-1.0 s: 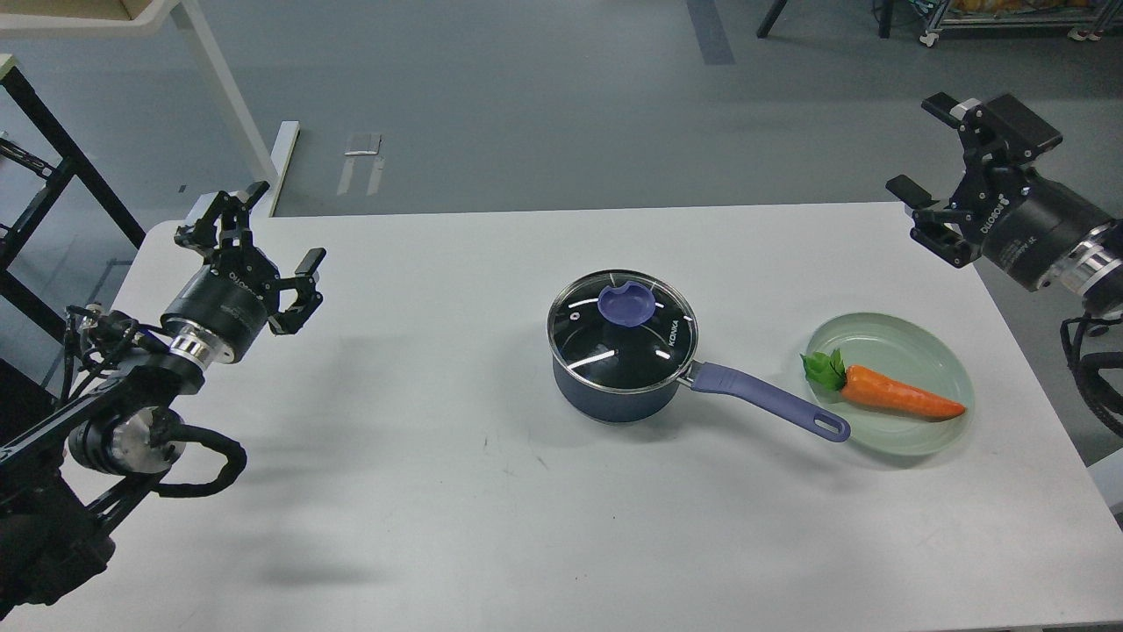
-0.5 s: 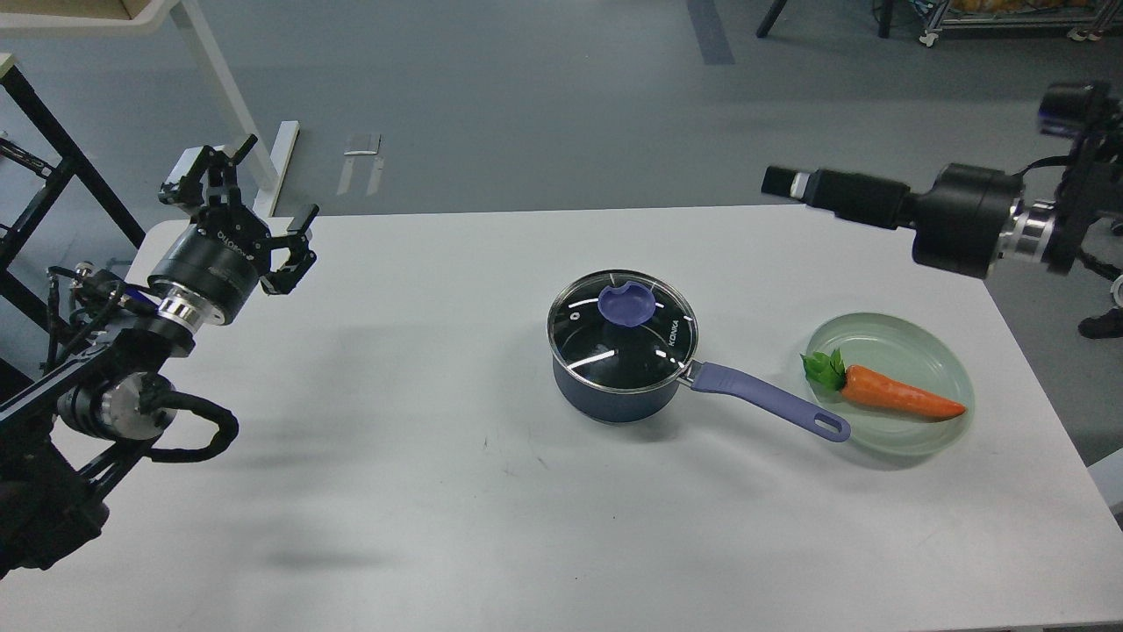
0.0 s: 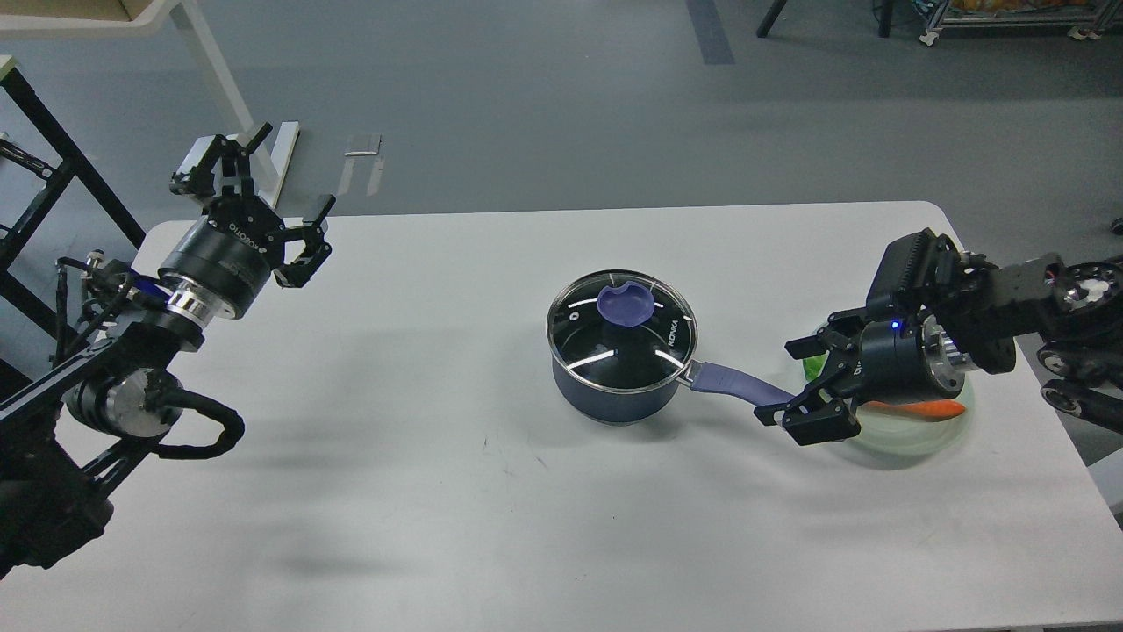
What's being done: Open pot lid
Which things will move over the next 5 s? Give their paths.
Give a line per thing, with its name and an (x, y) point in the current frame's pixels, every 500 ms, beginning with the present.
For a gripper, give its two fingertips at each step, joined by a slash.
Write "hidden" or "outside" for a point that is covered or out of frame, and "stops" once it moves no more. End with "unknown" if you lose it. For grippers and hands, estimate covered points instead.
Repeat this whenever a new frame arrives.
glass lid with purple knob: (621, 330) (621, 331) (621, 332) (620, 332) (623, 333) (625, 335) (630, 341) (549, 235) (349, 356) (304, 412) (287, 430)
robot's left gripper: (262, 124)/(323, 190) (271, 120)/(332, 187) (388, 103)/(393, 155) (630, 279)/(593, 219) (682, 319)/(649, 255) (665, 342)/(634, 282) (661, 317)/(652, 300) (585, 203)/(574, 184) (354, 334)/(342, 317) (315, 390)/(298, 370) (303, 419)/(272, 383)
robot's right gripper: (764, 413)/(794, 355) (762, 426)/(772, 402) (765, 427)/(772, 411) (763, 429)/(770, 412) (766, 435)/(773, 418) (766, 439)/(773, 421) (765, 440)/(772, 421) (772, 432)/(780, 413) stops

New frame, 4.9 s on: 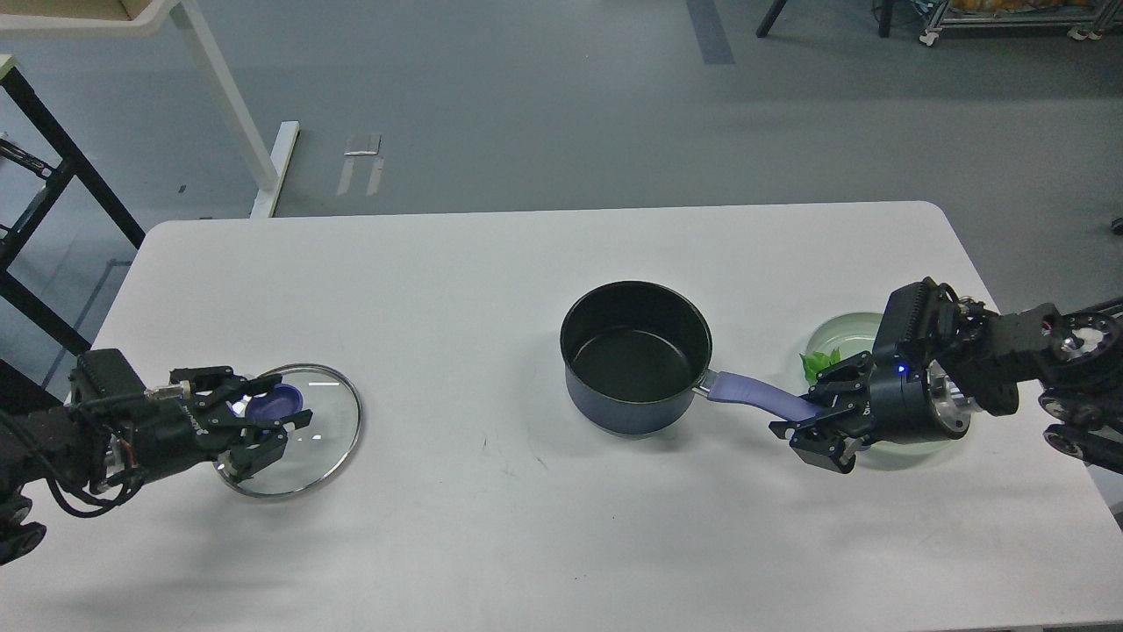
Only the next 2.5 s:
robot's left gripper: (306, 414)/(279, 382) (305, 411)/(261, 363) (294, 148)/(280, 197) (246, 67)/(287, 142) (284, 113)/(336, 180) (307, 155)/(363, 215)
robot's right gripper: (778, 433)/(787, 414) (780, 433)/(789, 413) (779, 440)/(794, 406) (781, 283)/(825, 254) (927, 59)/(898, 138) (881, 158)/(834, 225)

